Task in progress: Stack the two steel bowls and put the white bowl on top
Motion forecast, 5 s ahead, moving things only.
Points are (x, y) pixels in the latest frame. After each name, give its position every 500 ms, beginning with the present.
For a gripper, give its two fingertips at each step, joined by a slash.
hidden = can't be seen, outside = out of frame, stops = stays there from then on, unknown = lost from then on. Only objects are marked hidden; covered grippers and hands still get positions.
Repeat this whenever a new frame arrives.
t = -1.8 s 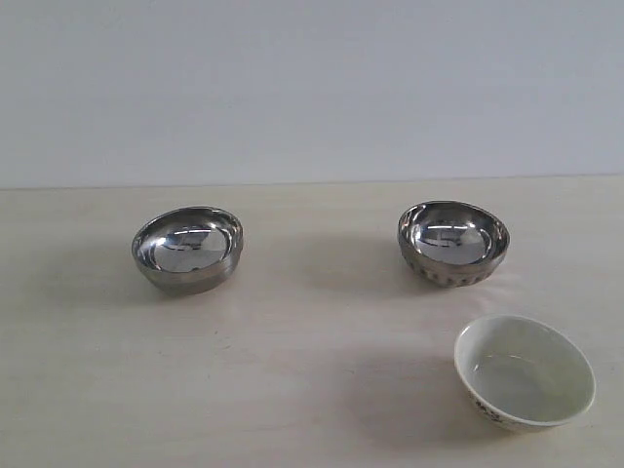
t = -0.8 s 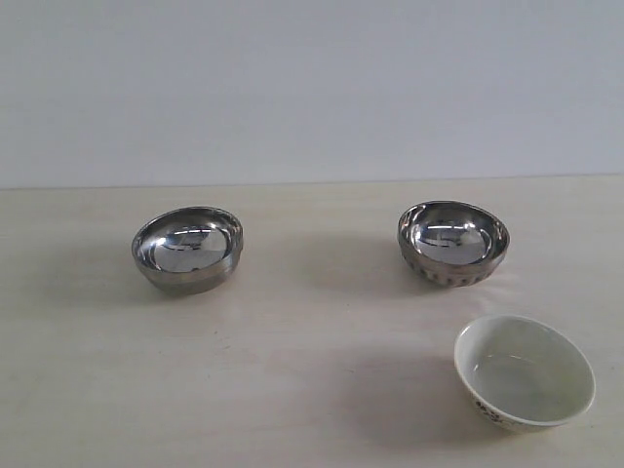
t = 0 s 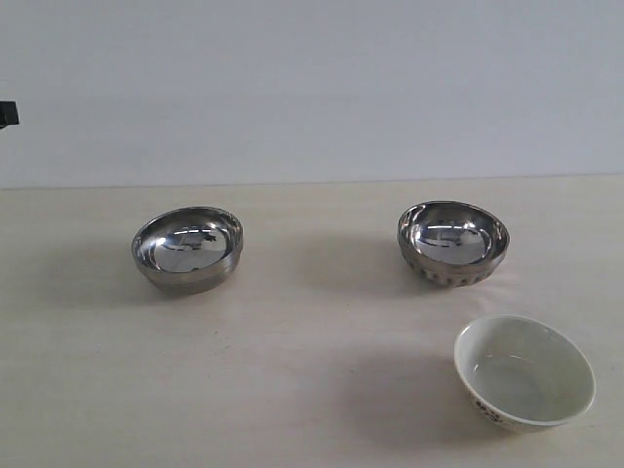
smooth steel bowl: (187, 251) (187, 251) (187, 251) (187, 251) (187, 251) (191, 251) (198, 253) (222, 265) (308, 325) (310, 347) (310, 349)
robot's left gripper: outside/(3, 114) outside/(53, 110) outside/(50, 116) (109, 196)/(159, 201) (126, 254)/(173, 259) (136, 269)/(178, 273) (158, 260)/(167, 260) (183, 243)/(189, 243) (279, 315)/(285, 317) (276, 326)/(282, 328) (276, 332)/(282, 334)

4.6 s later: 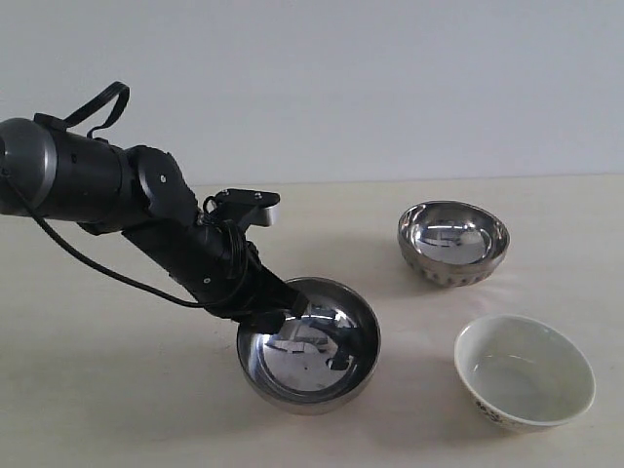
robot's left gripper: (276, 325)/(282, 327) (276, 333)/(282, 335) (260, 325)/(299, 335) (257, 235)/(279, 241) (200, 113)/(204, 114) outside outside outside outside outside outside

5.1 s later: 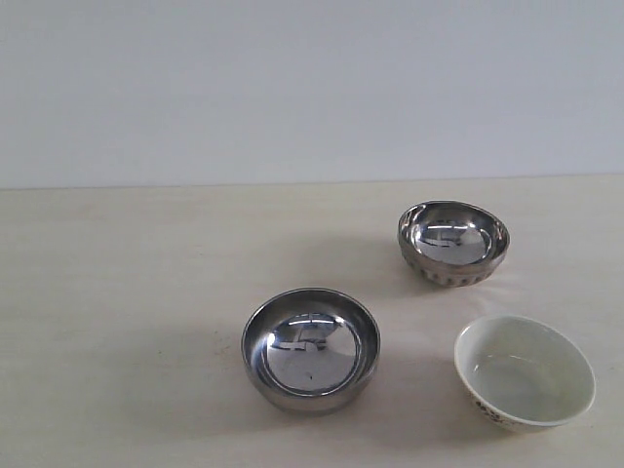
dimpled steel bowl: (453, 244) (453, 244) (453, 244) (453, 244) (453, 244) (453, 244) (453, 244) (453, 244) (453, 244) (441, 245) (414, 229)
robot's right gripper: outside outside outside outside outside outside outside (573, 108)/outside (485, 221)/(557, 229) (454, 251)/(487, 251) (476, 198)/(478, 198)

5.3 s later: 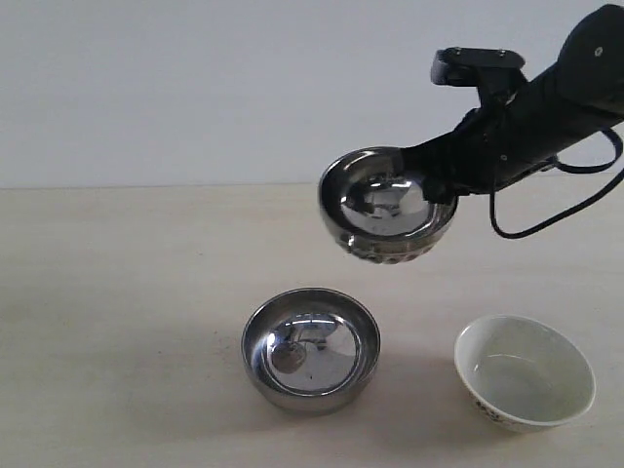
dimpled steel bowl: (388, 205) (343, 272) (316, 315) (316, 319) (317, 324) (317, 330) (318, 338) (319, 344) stops
robot's right gripper: (423, 193)/(424, 193) (340, 258)/(342, 257) (356, 302)/(357, 301) (356, 309)/(358, 308) (356, 308)/(357, 307) (353, 313)/(355, 313) (353, 306)/(354, 305) (336, 310)/(369, 300) (343, 270)/(359, 265) (299, 324)/(299, 324) (303, 343)/(303, 342)

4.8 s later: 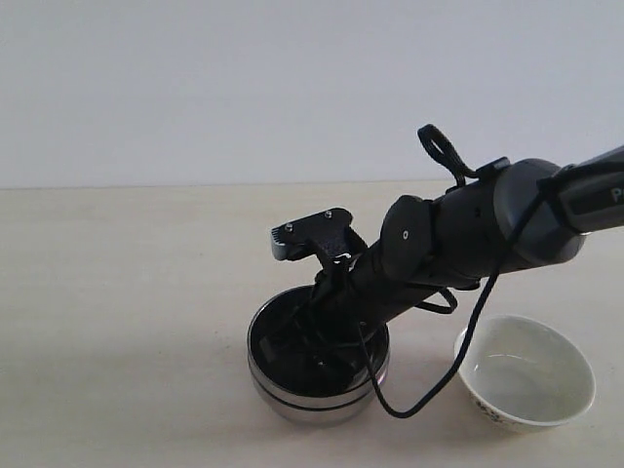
white ceramic bowl: (525, 372) (525, 372) (525, 372) (525, 372) (525, 372) (525, 372) (525, 372) (525, 372) (502, 358) (478, 308) (357, 270)
robot's right gripper: (303, 342)/(303, 342) (305, 352)/(305, 352) (295, 346)/(295, 346) (295, 273)/(296, 273) (444, 251)/(444, 250) (545, 290)/(546, 290) (531, 339)/(587, 312) (517, 367)/(571, 345) (520, 367)/(539, 360) (517, 293)/(517, 293) (390, 261)/(390, 261)

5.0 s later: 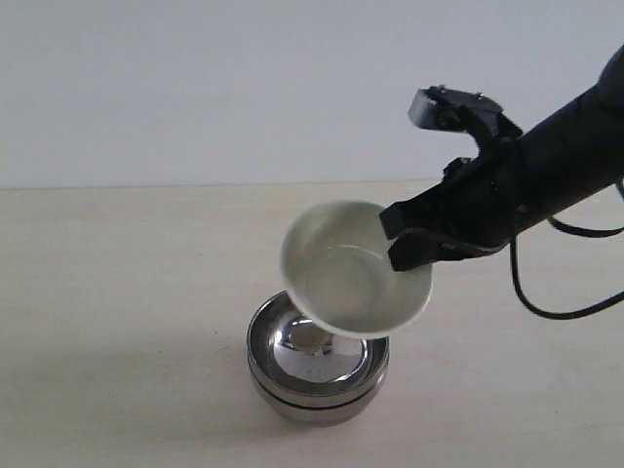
white ceramic bowl: (357, 270) (325, 305) (325, 315) (324, 322) (321, 336) (320, 337) (318, 340) (317, 341) (317, 341) (316, 342) (312, 344)
robot's right gripper: (390, 261)/(390, 261) (362, 292)/(362, 292) (362, 305)/(362, 305) (362, 304)/(362, 304) (345, 296)/(381, 291) (346, 262)/(350, 261) (347, 279)/(347, 279) (347, 291)/(347, 291) (290, 298)/(290, 298) (271, 339)/(272, 339) (277, 363)/(277, 363)

